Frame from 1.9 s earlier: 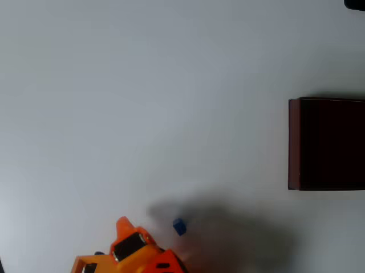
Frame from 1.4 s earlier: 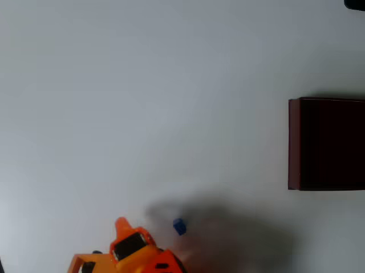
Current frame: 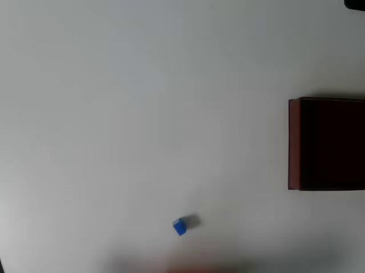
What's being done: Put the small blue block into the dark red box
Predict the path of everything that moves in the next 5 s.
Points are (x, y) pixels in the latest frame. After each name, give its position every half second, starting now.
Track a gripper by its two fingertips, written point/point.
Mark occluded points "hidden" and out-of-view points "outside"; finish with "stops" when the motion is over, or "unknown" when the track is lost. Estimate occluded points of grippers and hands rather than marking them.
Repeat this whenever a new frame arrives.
gripper: outside outside (92, 255)/(114, 247) (125, 238)/(152, 227) (142, 239)/(169, 225) (151, 237)/(180, 225) (150, 232)/(178, 222) (154, 235)/(182, 226) (156, 231)/(183, 222) (161, 225)/(187, 217) (167, 231)/(193, 224)

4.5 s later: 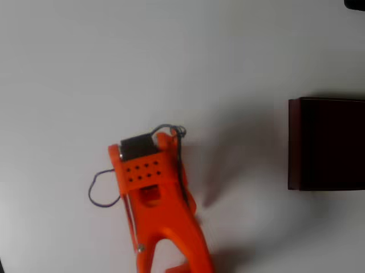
small blue block: hidden hidden hidden hidden (180, 221) hidden hidden hidden hidden (354, 163) (354, 163)
gripper: (161, 225)/(187, 217) (167, 231)/(193, 224) (169, 236)/(193, 229) (172, 233)/(176, 231) (173, 223)/(177, 222) (197, 211)/(201, 208) (268, 200)/(272, 198) (339, 176)/(343, 174) (332, 163)/(352, 151) (249, 193)/(261, 181) (128, 224)/(128, 224)

